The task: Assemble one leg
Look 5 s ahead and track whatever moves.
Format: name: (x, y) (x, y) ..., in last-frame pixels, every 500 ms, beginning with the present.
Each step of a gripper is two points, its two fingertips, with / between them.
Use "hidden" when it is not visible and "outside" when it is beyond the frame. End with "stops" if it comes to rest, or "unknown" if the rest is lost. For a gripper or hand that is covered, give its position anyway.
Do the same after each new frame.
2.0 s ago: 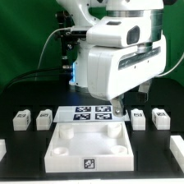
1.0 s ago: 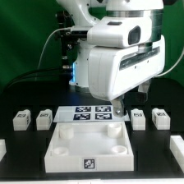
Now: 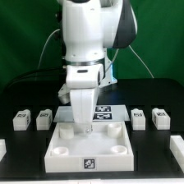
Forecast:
white square tabletop: (90, 147) (90, 147) (86, 146) (87, 147) (97, 150) (122, 155) (138, 160) stops
gripper: (87, 132)/(90, 121) (83, 133)/(84, 127) (83, 131)/(83, 130) (83, 131)/(83, 130) (92, 133)/(92, 132) (118, 139)/(118, 138) (122, 144)/(122, 143) (123, 144)/(123, 142) (123, 150)/(122, 138) (123, 151)/(122, 137) (124, 149)/(124, 134)

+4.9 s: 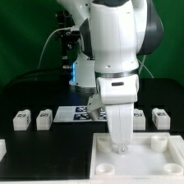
gripper: (123, 151)/(122, 136) (138, 128)/(149, 117) (147, 124)/(169, 116) (156, 118)/outside (153, 116)/(182, 112) (153, 114)/(181, 111) (153, 114)/(181, 112) (152, 118)/(179, 116) (153, 120)/(180, 118) (159, 119)/(174, 118) (161, 119)/(172, 118)

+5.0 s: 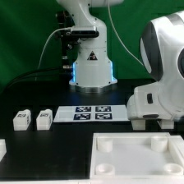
white table leg: (165, 118) (166, 115) (165, 85) (164, 98) (168, 95) (174, 110) (179, 130) (180, 141) (178, 143) (175, 145) (175, 147)
gripper: (161, 119)/(172, 118) (161, 113)/(174, 112) (160, 84)/(174, 82) (157, 93)/(172, 90) (157, 86)/(174, 84) (162, 100)/(178, 98) (170, 127)/outside (170, 131)/outside (167, 132)/(182, 129) (161, 132)/(178, 129) (163, 138)/(180, 135)

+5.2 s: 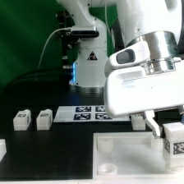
gripper: (165, 138)/(181, 135) (164, 138)/(182, 135) (154, 140)/outside (154, 140)/outside (159, 144)/outside (161, 144)/outside (164, 144)/outside (166, 146)/outside (174, 143)/outside (177, 141)/outside (160, 142)/outside

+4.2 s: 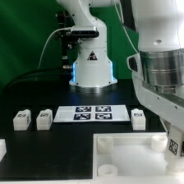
gripper: (177, 142)/outside (172, 140)/outside (157, 145)/outside (153, 146)/outside (159, 145)/outside (167, 143)/outside (178, 142)/(182, 151) (173, 138)/outside (163, 141)/outside (165, 145)/outside (171, 144)/outside

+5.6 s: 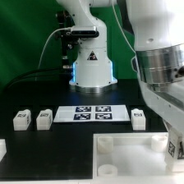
white table leg: (178, 151) (178, 152) (178, 152) (178, 152) (175, 153) (176, 153) (177, 154) (177, 154) (177, 154) (177, 154) (175, 154)
gripper: (178, 144)/outside (175, 141)/outside (162, 143)/outside (158, 150)/outside (165, 148)/(182, 150) (170, 144)/(175, 153) (172, 143)/(178, 155) (166, 141)/outside (158, 149)/outside (165, 149)/outside (164, 147)/(179, 152)

